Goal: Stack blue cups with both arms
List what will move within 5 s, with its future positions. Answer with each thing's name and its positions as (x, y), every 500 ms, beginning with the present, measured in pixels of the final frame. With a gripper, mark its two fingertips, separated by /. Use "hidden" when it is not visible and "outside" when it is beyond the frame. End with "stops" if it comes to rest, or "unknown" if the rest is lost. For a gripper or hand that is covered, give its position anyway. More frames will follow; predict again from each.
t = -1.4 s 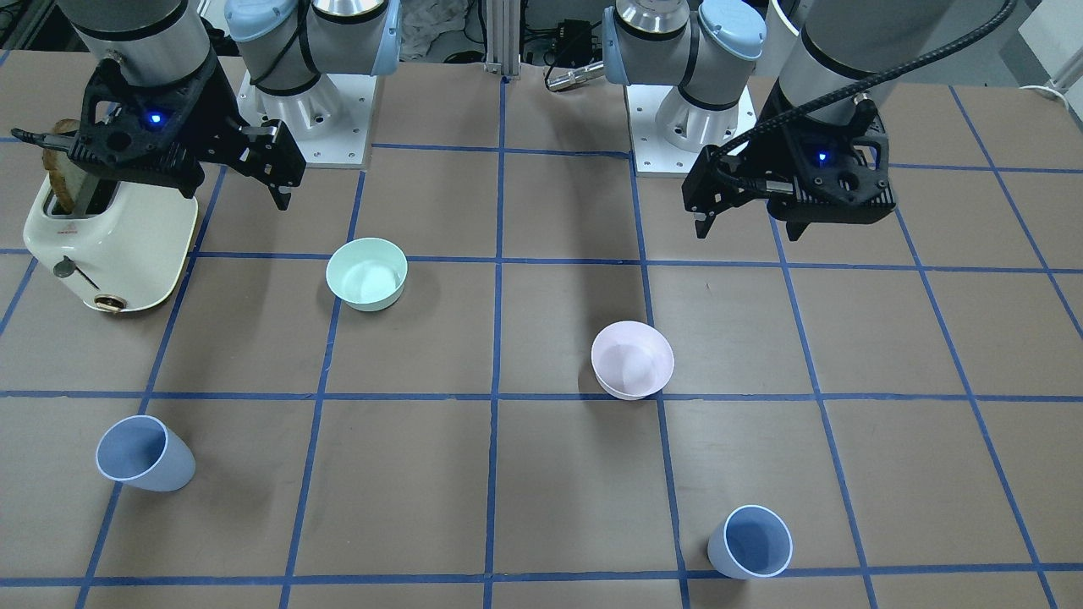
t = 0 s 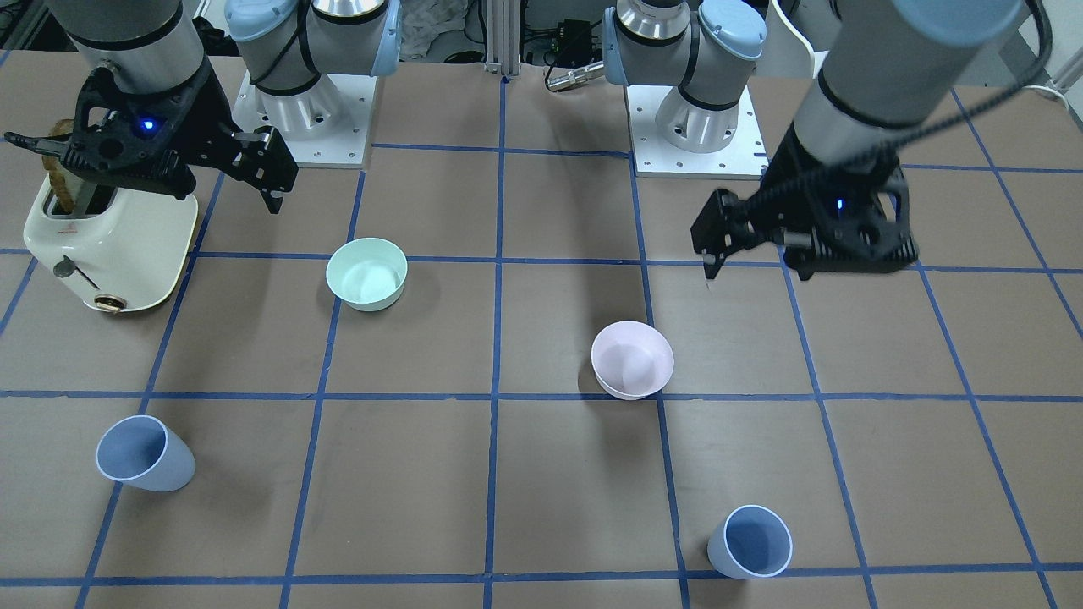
blue cup: (750, 543) (747, 544) (745, 544) (692, 525) (615, 495) hidden hidden hidden (472, 464) stops
blue cup: (146, 453) (146, 453) (146, 453) (146, 453) (146, 453) (146, 453) (146, 453) (134, 448) (117, 441) (196, 413) (308, 407)
robot's left gripper: (795, 280)/(710, 279) (783, 473)/(702, 473) (761, 528)/(688, 528) (728, 531)/(710, 531) (627, 510)/(624, 509) (480, 459)/(477, 459) (467, 453)/(451, 453) (539, 450)/(465, 456) (654, 342)/(565, 350) (716, 255)/(631, 260) (747, 258)/(663, 262)
robot's right gripper: (276, 208)/(191, 195) (254, 220)/(169, 205) (159, 292)/(77, 274) (102, 408)/(19, 399) (121, 444)/(42, 439) (142, 446)/(69, 443) (145, 450)/(85, 447) (116, 454)/(110, 454) (90, 446)/(86, 446) (174, 412)/(171, 412) (337, 379)/(333, 378)

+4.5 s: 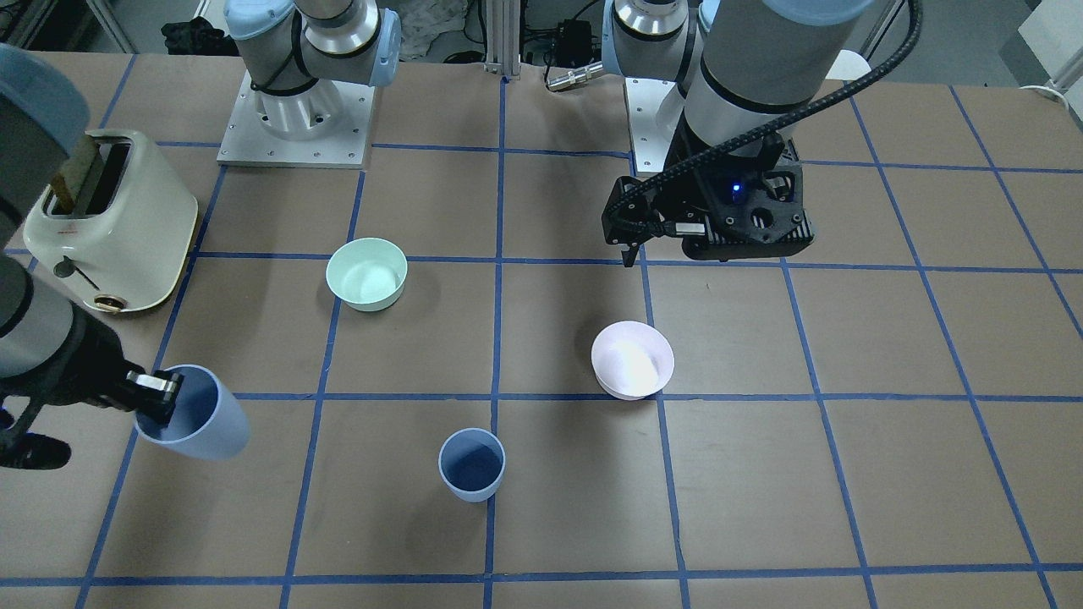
blue cup: (193, 413) (305, 407) (417, 401) (455, 409) (461, 424) (466, 438) (468, 445) stops
robot's left gripper: (715, 256)/(630, 261) (746, 258)/(662, 261) (754, 264)/(671, 267) stops
robot's right gripper: (171, 414)/(167, 413) (333, 379)/(329, 378) (406, 386)/(403, 385) (439, 414)/(435, 413) (441, 420)/(437, 420) (439, 424)/(434, 423) (448, 434)/(422, 427) (413, 406)/(336, 386) (336, 321)/(256, 308) (292, 237)/(211, 227) (290, 207)/(207, 199)

